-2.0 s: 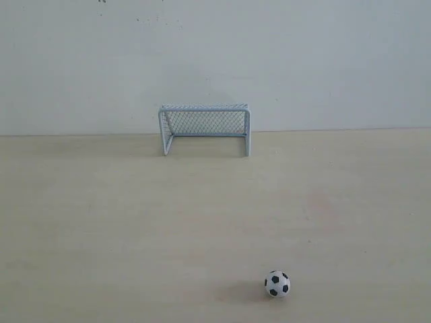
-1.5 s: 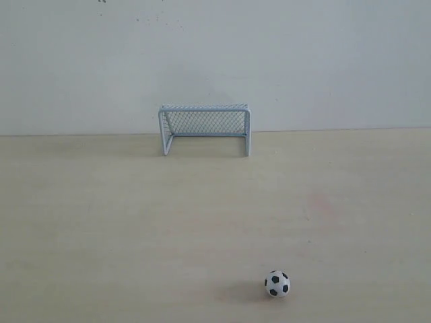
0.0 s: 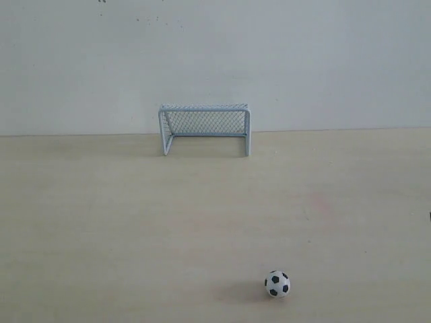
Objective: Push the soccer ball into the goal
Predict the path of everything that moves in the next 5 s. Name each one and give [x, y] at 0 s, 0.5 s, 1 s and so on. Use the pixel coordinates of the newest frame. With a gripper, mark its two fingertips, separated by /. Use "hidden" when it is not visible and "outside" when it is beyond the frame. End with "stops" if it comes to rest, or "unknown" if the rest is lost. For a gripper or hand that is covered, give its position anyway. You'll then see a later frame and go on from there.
black and white soccer ball: [277, 284] [277, 284] [277, 284] [277, 284] [277, 284] [277, 284] [277, 284] [277, 284] hidden hidden [248, 229]
robot's right gripper: outside outside [400, 182]/[400, 182] [331, 280]/[331, 280] [320, 298]/[320, 298] [315, 318]/[315, 317] [307, 309]/[307, 309] [312, 315]/[312, 315] [307, 308]/[307, 308] outside [261, 243]/[261, 243]

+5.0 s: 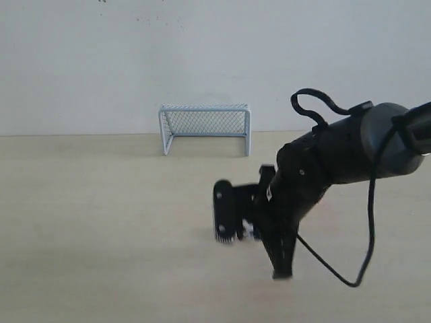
black and white soccer ball: [248, 229] [179, 141] [185, 145] [191, 142] [196, 139] [193, 139] [192, 141] [189, 142] [190, 142] [187, 142] [186, 141]
robot's right gripper: [261, 243]/[261, 243] [291, 150]/[291, 150] [419, 124]/[419, 124] outside outside outside outside outside outside outside outside

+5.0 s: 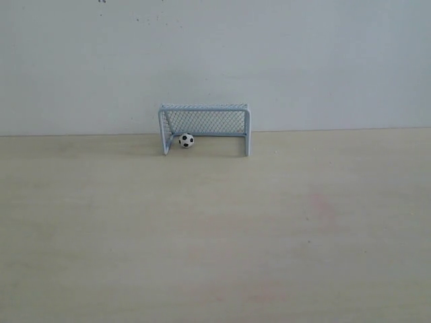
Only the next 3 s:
black and white soccer ball: [186, 141] [183, 140] [179, 139] [176, 138] [176, 140] stops

